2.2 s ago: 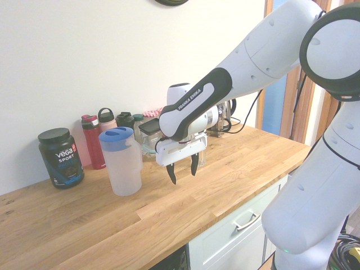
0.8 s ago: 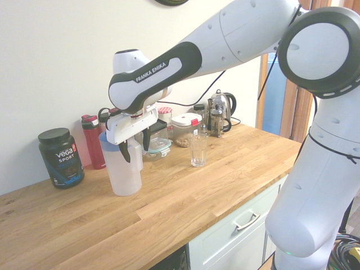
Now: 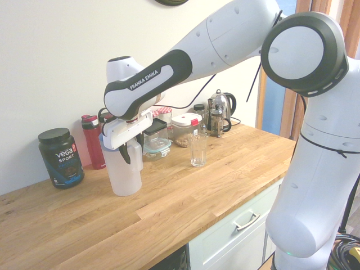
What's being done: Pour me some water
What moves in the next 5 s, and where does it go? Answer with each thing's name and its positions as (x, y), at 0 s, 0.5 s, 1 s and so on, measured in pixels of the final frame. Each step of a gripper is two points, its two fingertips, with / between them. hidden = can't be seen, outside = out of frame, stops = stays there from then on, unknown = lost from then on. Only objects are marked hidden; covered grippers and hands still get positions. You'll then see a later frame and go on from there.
translucent pitcher with blue lid: (122, 161) (122, 161) (122, 161) (134, 138) (172, 112) (203, 103) (216, 108) (215, 120) (218, 127) (222, 129) (226, 130)
robot gripper: (129, 164)/(142, 152) (133, 163)/(135, 159) (134, 161)/(136, 158) (148, 136)/(150, 134) (190, 106)/(192, 104) (220, 97)/(221, 96) (231, 103)/(233, 103) (228, 115)/(230, 114) (230, 121)/(233, 120) (233, 120)/(236, 118) (235, 118)/(238, 117)

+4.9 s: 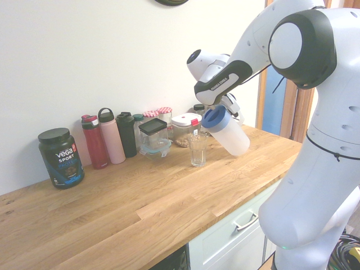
translucent pitcher with blue lid: (226, 130) (227, 129) (227, 129) (224, 124) (228, 103) (203, 101) (178, 116) (158, 125) (138, 133) (134, 136) (140, 135)
robot gripper: (235, 119)/(238, 117) (237, 117)/(239, 116) (237, 118)/(240, 116) (234, 113)/(237, 111) (241, 93)/(244, 92) (220, 90)/(222, 89) (192, 98)/(193, 97) (172, 107)/(175, 105) (152, 116)/(156, 114) (148, 119)/(151, 117) (154, 119)/(157, 117)

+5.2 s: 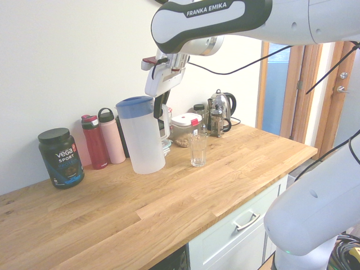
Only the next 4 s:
translucent pitcher with blue lid: (142, 134) (141, 139) (128, 149) (120, 154) (121, 159) (121, 163) (121, 165) (121, 167) (122, 168)
robot gripper: (156, 119)/(160, 116) (155, 122)/(158, 120) (141, 134)/(145, 131) (132, 141)/(135, 139) (132, 148)/(135, 145) (132, 152)/(135, 149) (129, 154)/(136, 149) (127, 154)/(141, 145) (127, 153)/(143, 142)

